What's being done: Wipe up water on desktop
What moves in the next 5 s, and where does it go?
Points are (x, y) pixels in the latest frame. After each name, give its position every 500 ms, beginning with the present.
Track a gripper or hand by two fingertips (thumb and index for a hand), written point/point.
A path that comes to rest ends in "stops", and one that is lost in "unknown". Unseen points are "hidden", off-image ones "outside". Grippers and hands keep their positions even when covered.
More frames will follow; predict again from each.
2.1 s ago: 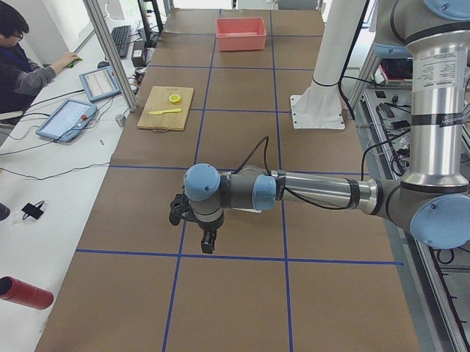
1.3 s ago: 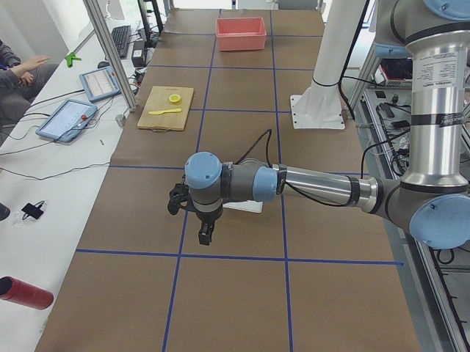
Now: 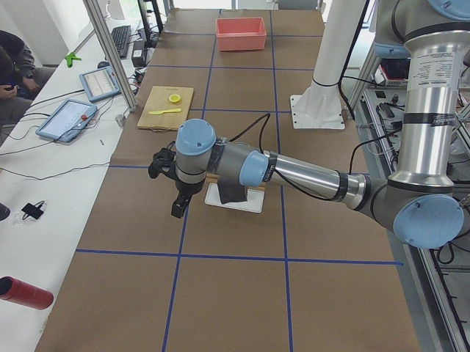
dark grey cloth: (232, 191) (232, 191) (232, 191) (232, 191) (232, 191) (232, 191) (232, 191) (227, 186) (212, 172) (196, 158) (189, 136)
human hand on the left: (11, 86)/(17, 89) (10, 84)/(15, 88) (9, 82)/(13, 87) (14, 81)/(19, 86) (25, 81)/(32, 86) (37, 80)/(43, 84) (44, 79)/(49, 82) outside outside outside outside
human hand on the right: (29, 87)/(34, 91) (24, 82)/(30, 86) (19, 77)/(25, 82) (21, 76)/(26, 80) (29, 77)/(34, 82) (39, 75)/(43, 80) (46, 73)/(48, 78) outside outside outside outside
robot's left gripper: (180, 214)/(193, 191) (172, 209)/(188, 187) (177, 203)/(191, 181) (200, 198)/(209, 176) (216, 191)/(224, 171) (222, 190)/(228, 175) (224, 185)/(226, 181) (225, 183)/(226, 182) (215, 179)/(215, 179) (196, 157)/(196, 156) (186, 130)/(186, 129)
robot's right gripper: outside outside (228, 5)/outside (226, 11)/(225, 2) (226, 11)/(225, 3) (226, 11)/(225, 3) (226, 11)/(225, 3) (226, 11)/(225, 3) (225, 11)/(224, 2) (222, 12)/(219, 4) (218, 23)/(212, 15)

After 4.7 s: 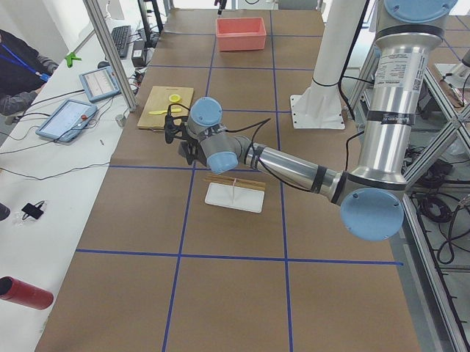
dark grey cloth: (189, 151) (189, 122) (198, 96) (205, 79) (210, 66) (217, 61) (218, 61) (220, 61) (221, 60) (221, 57) (218, 54)
human hand on the left: outside (34, 64)/(41, 69) (31, 74)/(38, 80) (31, 76)/(38, 83) (32, 76)/(38, 82) (32, 76)/(38, 82) (32, 76)/(38, 82) (32, 76)/(39, 82) (32, 78)/(40, 82) (33, 80)/(42, 83) (36, 81)/(44, 82)
human hand on the right: outside (37, 79)/(41, 86) (30, 91)/(31, 98) (29, 95)/(29, 101) (29, 95)/(29, 100) (29, 95)/(29, 100) (29, 95)/(29, 100) (29, 95)/(29, 100) (29, 95)/(29, 100) outside outside
robot's left gripper: (189, 144)/(189, 143) (188, 116)/(188, 115) (200, 90)/(200, 89) (209, 70)/(208, 70) (211, 60)/(210, 60) (218, 55)/(217, 54) (220, 57)/(220, 56) (224, 59)/(224, 58) (224, 59)/(224, 59) (223, 72)/(219, 63) (216, 97)/(212, 78)
robot's right gripper: (219, 16)/(215, 8) (218, 30)/(210, 23) (217, 50)/(208, 41) (224, 63)/(214, 53) (232, 72)/(222, 61) (233, 73)/(223, 63) (231, 72)/(224, 64) (229, 71)/(224, 66) (226, 68)/(226, 68) (223, 64)/(222, 64) (217, 58)/(216, 58)

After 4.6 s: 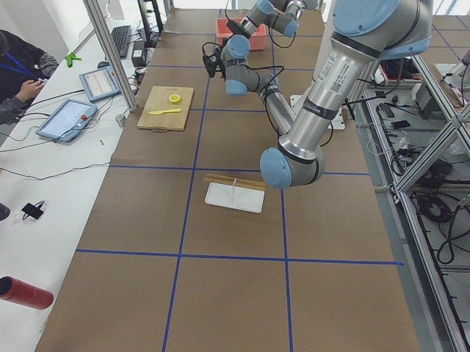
dark grey cloth: (221, 56) (217, 54) (213, 51) (211, 48) (213, 45) (214, 42) (229, 56) (236, 63) (236, 72) (234, 81) (231, 91)
human hand on the left: (33, 81)/(43, 83) (37, 81)/(45, 82) (41, 82)/(47, 82) (42, 82)/(47, 82) (42, 83)/(47, 83) (41, 84)/(46, 84) (41, 86)/(46, 85) (41, 86)/(46, 85) (41, 82)/(46, 82) (41, 77)/(46, 79) (41, 72)/(47, 75)
robot's left gripper: (222, 76)/(217, 64) (213, 103)/(211, 84) (198, 137)/(203, 120) (183, 176)/(193, 158) (185, 228)/(197, 207) (206, 268)/(213, 242) (212, 274)/(218, 247) stops
robot's right gripper: (221, 63)/(221, 62) (216, 58)/(216, 57) (213, 54)/(212, 54) (212, 50)/(212, 50) (216, 45)/(216, 44) (223, 44)/(223, 43) (236, 54)/(236, 53) (244, 57)/(244, 57) (242, 62)/(242, 61) (239, 71)/(239, 71) (238, 88)/(238, 87)

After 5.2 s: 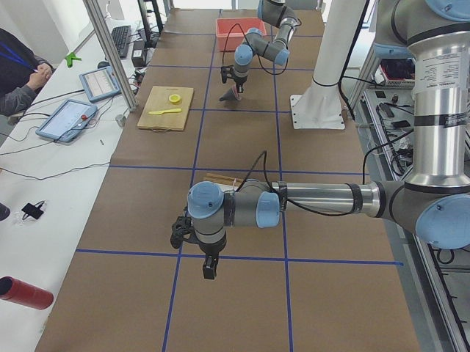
dark grey cloth: (231, 94) (235, 85) (239, 76) (243, 67) (238, 80) (235, 87) (240, 76) (244, 65) (243, 77) (239, 77) (233, 69)
human hand on the right: (40, 69)/(45, 74) (39, 69)/(44, 74) (38, 68)/(44, 74) (38, 68)/(43, 74) (39, 70)/(44, 76) (40, 72)/(45, 77) (40, 72)/(45, 77) (40, 73)/(45, 77) (40, 73)/(45, 77) (38, 75)/(42, 81) (34, 80)/(39, 87)
robot's right gripper: (239, 91)/(239, 91) (243, 84)/(242, 83) (246, 64)/(245, 63) (249, 60)/(248, 59) (244, 74)/(244, 74) (241, 90)/(241, 89) (246, 80)/(246, 80) (251, 58)/(250, 57) (251, 68)/(251, 68) (247, 88)/(247, 87) (244, 98)/(244, 98)

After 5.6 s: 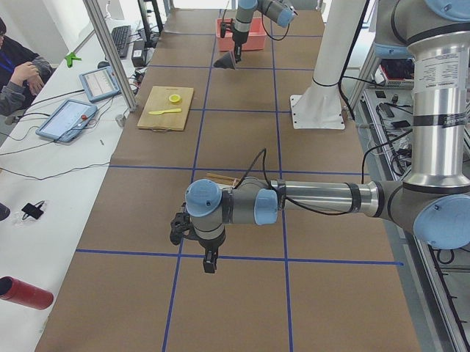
dark grey cloth: (225, 61) (229, 36) (234, 12) (251, 8) (250, 26) (249, 34) stops
robot's left gripper: (214, 266)/(218, 239) (221, 258)/(222, 231) stops
robot's right gripper: (234, 62)/(234, 61) (226, 31)/(226, 31) (241, 14)/(241, 14) (257, 9)/(257, 9) (255, 11)/(252, 7) (252, 12)/(249, 4) (249, 9)/(246, 1) stops

